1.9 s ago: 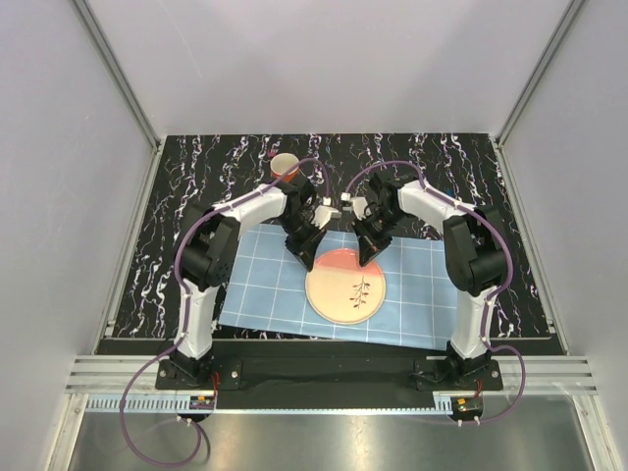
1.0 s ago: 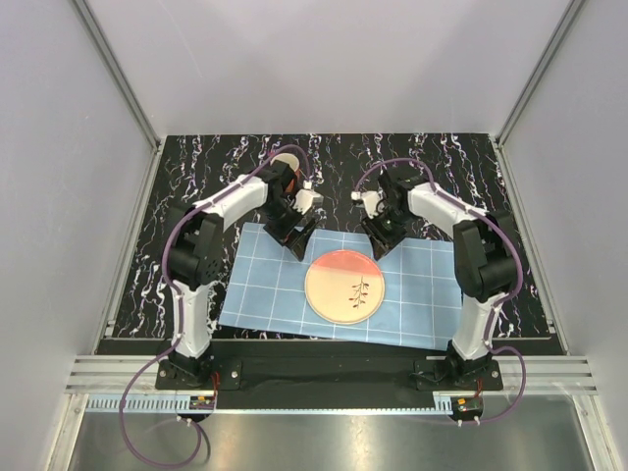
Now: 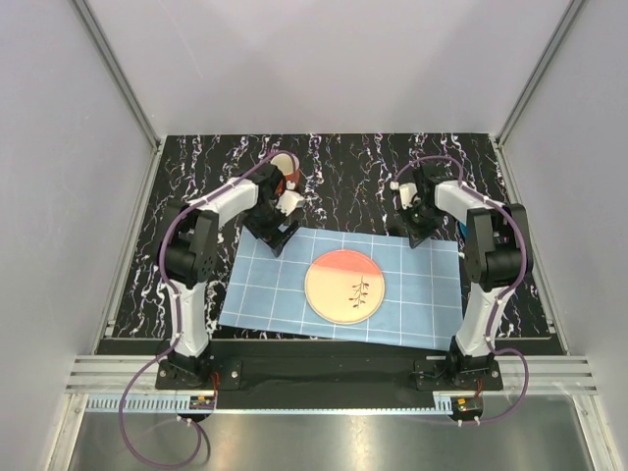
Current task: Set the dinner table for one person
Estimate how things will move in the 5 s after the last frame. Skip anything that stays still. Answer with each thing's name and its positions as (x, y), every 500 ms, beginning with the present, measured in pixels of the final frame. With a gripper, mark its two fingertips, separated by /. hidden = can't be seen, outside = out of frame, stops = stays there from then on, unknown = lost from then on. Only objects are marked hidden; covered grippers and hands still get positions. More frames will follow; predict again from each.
robot's left gripper: (258, 238)/(278, 255) (245, 232)/(269, 246) (239, 231)/(264, 245) (235, 228)/(261, 242) (235, 228)/(261, 242) (229, 212)/(256, 225) (224, 191)/(253, 204) (222, 187)/(251, 201) stops
robot's right gripper: (412, 246)/(412, 246) (410, 243)/(410, 243) (405, 233)/(405, 233) (401, 225)/(401, 225) (401, 226)/(401, 225) (395, 222)/(402, 220) (406, 206)/(418, 200) (428, 208)/(441, 200) (449, 214)/(462, 208) (450, 222)/(461, 218) (453, 225)/(463, 222)

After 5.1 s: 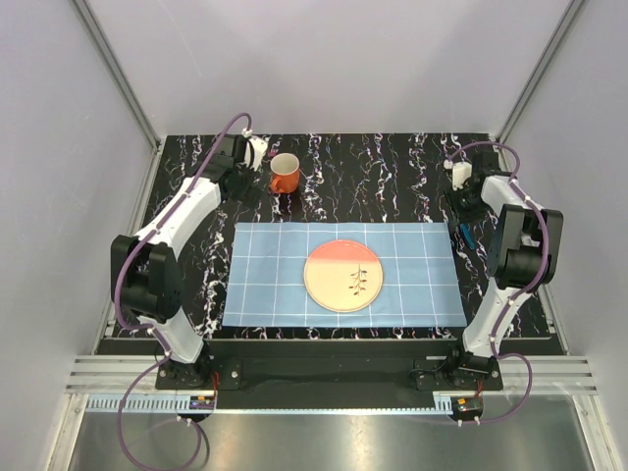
blue knife: (459, 219) (459, 219) (459, 219) (457, 218) (457, 217) (456, 216) (444, 222) (427, 235) (411, 246) (399, 255) (395, 261)
robot's left gripper: (222, 185)/(252, 200) (223, 184)/(252, 200) (226, 182)/(254, 200) (226, 179)/(254, 198) (227, 177)/(254, 197) (229, 178)/(256, 198) (232, 178)/(259, 199) (238, 177)/(264, 200) (241, 182)/(267, 205) (245, 187)/(270, 211) (251, 188)/(274, 213)
robot's right gripper: (454, 225)/(464, 222) (458, 231)/(467, 229) (457, 230)/(465, 228) (459, 228)/(462, 227) (458, 227)/(461, 227) (458, 225)/(461, 224) (453, 220)/(456, 220) (424, 249)/(428, 249) (409, 252)/(413, 253) (396, 266)/(399, 267) (395, 267)/(398, 268)

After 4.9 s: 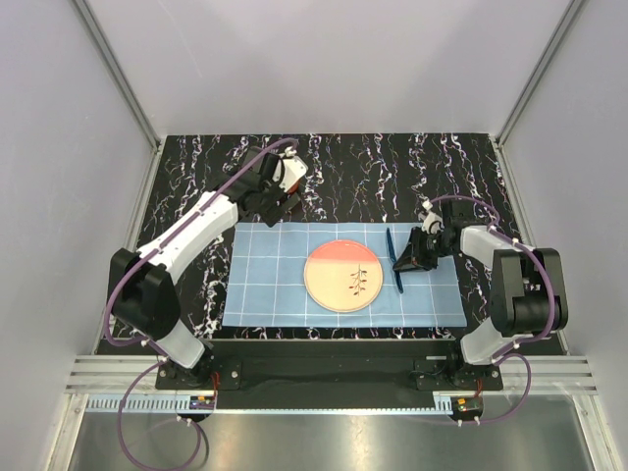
robot's right gripper: (395, 267)/(397, 269) (399, 269)/(402, 270) (397, 273)/(400, 274) (394, 273)/(397, 275) (391, 271)/(400, 274) (400, 248)/(409, 248) (406, 230)/(406, 230) (403, 226)/(403, 226) (399, 226)/(399, 226) stops

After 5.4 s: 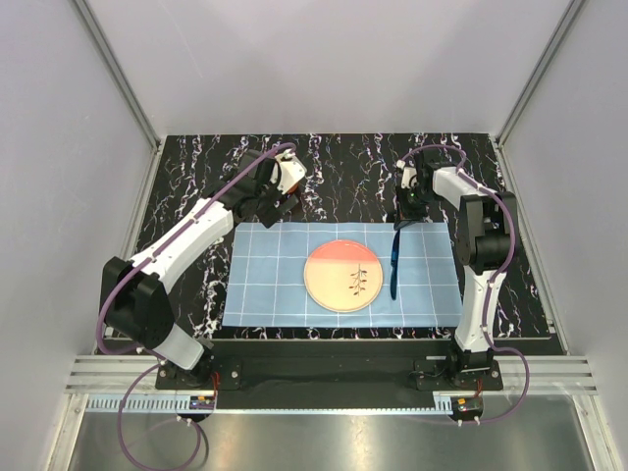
robot's left gripper: (249, 186)/(272, 213) (250, 187)/(273, 213) (251, 185)/(273, 212) (251, 185)/(273, 212) (251, 185)/(273, 212) (251, 185)/(273, 211) (245, 184)/(269, 208) (247, 159)/(276, 176) (270, 170)/(291, 192) (287, 174)/(301, 201) (287, 167)/(300, 194)
robot's right gripper: (396, 228)/(396, 228) (398, 221)/(398, 221) (405, 230)/(405, 230) (405, 234)/(405, 234) (400, 236)/(400, 236) (400, 235)/(400, 235) (419, 216)/(436, 209) (404, 156)/(432, 140) (394, 162)/(416, 148) (394, 172)/(416, 158) (395, 173)/(417, 158)

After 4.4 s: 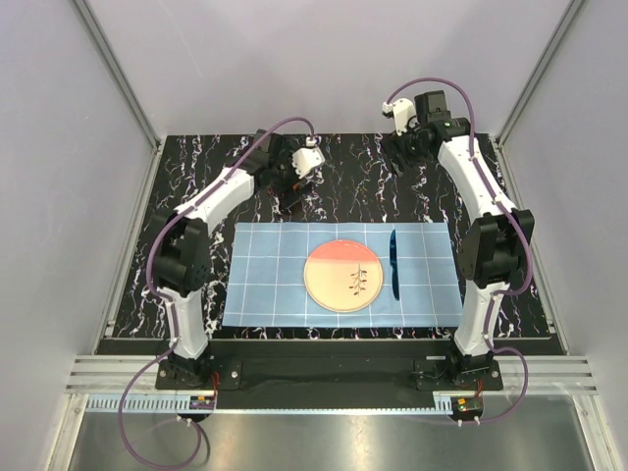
orange mug: (285, 173) (285, 173) (285, 173) (284, 173) (282, 174) (283, 176) (295, 178) (319, 184) (328, 197) (332, 199) (333, 201)
robot's left gripper: (287, 173)/(300, 199) (287, 169)/(300, 195) (283, 170)/(296, 193) (284, 172)/(293, 187) (287, 177)/(290, 181) (288, 181)/(289, 183) (300, 182)/(301, 184) (329, 189)/(330, 190) (336, 201)/(337, 202) (340, 203)/(341, 206) (338, 199)/(346, 211)
robot's right gripper: (394, 171)/(416, 156) (395, 173)/(417, 158) (395, 172)/(417, 158) (396, 172)/(417, 158) (394, 170)/(416, 156) (389, 171)/(410, 156) (387, 172)/(408, 156) (385, 176)/(406, 160) (401, 178)/(423, 162) (411, 170)/(438, 155) (410, 172)/(438, 156)

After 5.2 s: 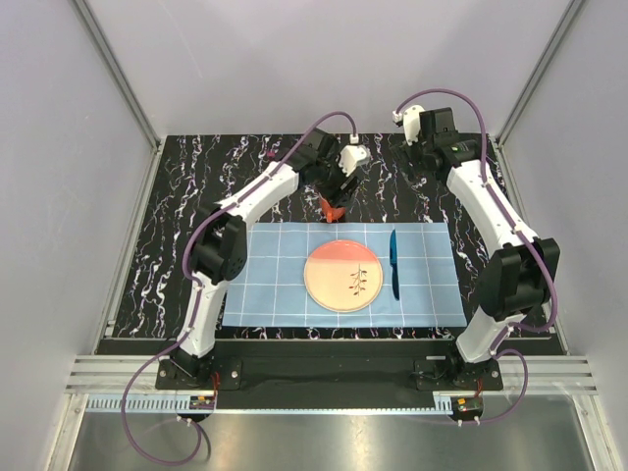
orange mug: (333, 201) (334, 201) (334, 200) (332, 199) (331, 199) (331, 199) (328, 202) (327, 209) (336, 203) (377, 186) (415, 210)
robot's left gripper: (339, 189)/(350, 205) (333, 167)/(349, 187) (234, 148)/(262, 162) (226, 157)/(254, 172) (226, 154)/(255, 169) (226, 151)/(254, 166) (225, 150)/(255, 165) (224, 145)/(254, 160) (225, 147)/(255, 161) (228, 167)/(256, 182) (229, 173)/(257, 187)
robot's right gripper: (410, 174)/(437, 159) (402, 182)/(429, 169) (364, 182)/(386, 178) (339, 186)/(358, 184) (338, 189)/(356, 187) (337, 193)/(353, 191) (331, 202)/(342, 200) (338, 206)/(338, 206) (344, 197)/(344, 197) (382, 171)/(382, 171) (425, 211)/(425, 211)

